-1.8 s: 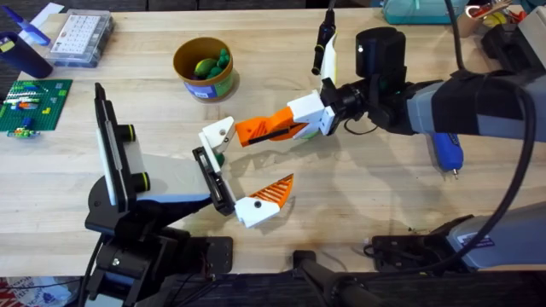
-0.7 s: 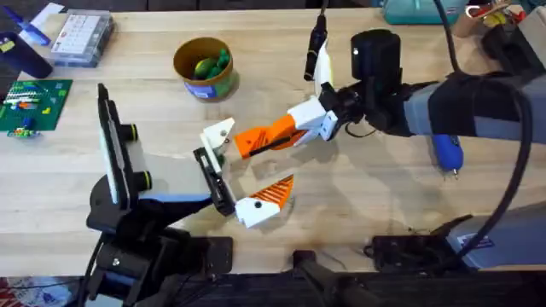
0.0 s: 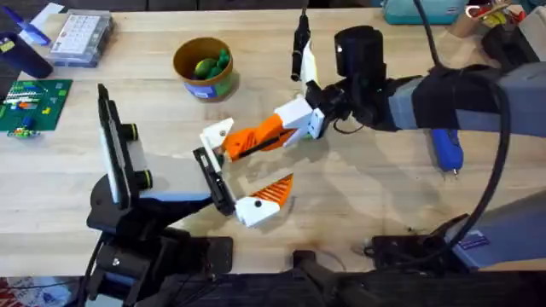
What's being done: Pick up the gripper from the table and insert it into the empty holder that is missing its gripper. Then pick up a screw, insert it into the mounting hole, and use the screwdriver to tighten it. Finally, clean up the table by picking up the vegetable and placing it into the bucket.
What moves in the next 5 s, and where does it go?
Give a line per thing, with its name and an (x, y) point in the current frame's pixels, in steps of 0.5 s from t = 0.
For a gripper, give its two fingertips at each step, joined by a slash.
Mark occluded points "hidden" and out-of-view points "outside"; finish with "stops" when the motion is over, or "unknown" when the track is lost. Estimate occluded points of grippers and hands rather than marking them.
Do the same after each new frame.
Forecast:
orange ribbed gripper finger: (241, 142) (236, 136) (231, 132) (226, 128) (227, 128) (226, 127) (226, 127) (229, 129) (234, 131) (240, 134) (240, 134)
robot's left gripper: (266, 133)/(292, 176) (265, 131)/(291, 173) (255, 123)/(285, 160) (255, 123)/(285, 160) (255, 124)/(285, 161) (254, 123)/(285, 160) (253, 122)/(284, 159) (255, 124)/(286, 161) (264, 132)/(291, 173) stops
robot's right gripper: (258, 142)/(258, 142) (249, 136)/(249, 136) (230, 127)/(230, 127) (229, 126)/(229, 126) (228, 124)/(228, 124) (226, 125)/(226, 125) (225, 124)/(225, 124) (219, 133)/(221, 137) (215, 128)/(222, 141) (212, 123)/(224, 144) (228, 100)/(238, 126)

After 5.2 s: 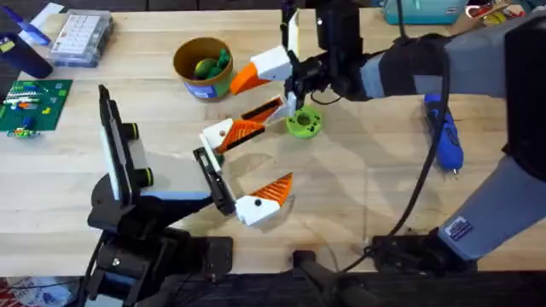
robot's right gripper: (234, 90)/(243, 116) (241, 83)/(249, 111) (239, 62)/(253, 87) (261, 16)/(286, 38) (312, 67)/(335, 84) (273, 117)/(287, 130) (257, 118)/(265, 137) (252, 128)/(257, 138) (254, 132)/(254, 132) (248, 130)/(248, 130) (246, 128)/(247, 130)

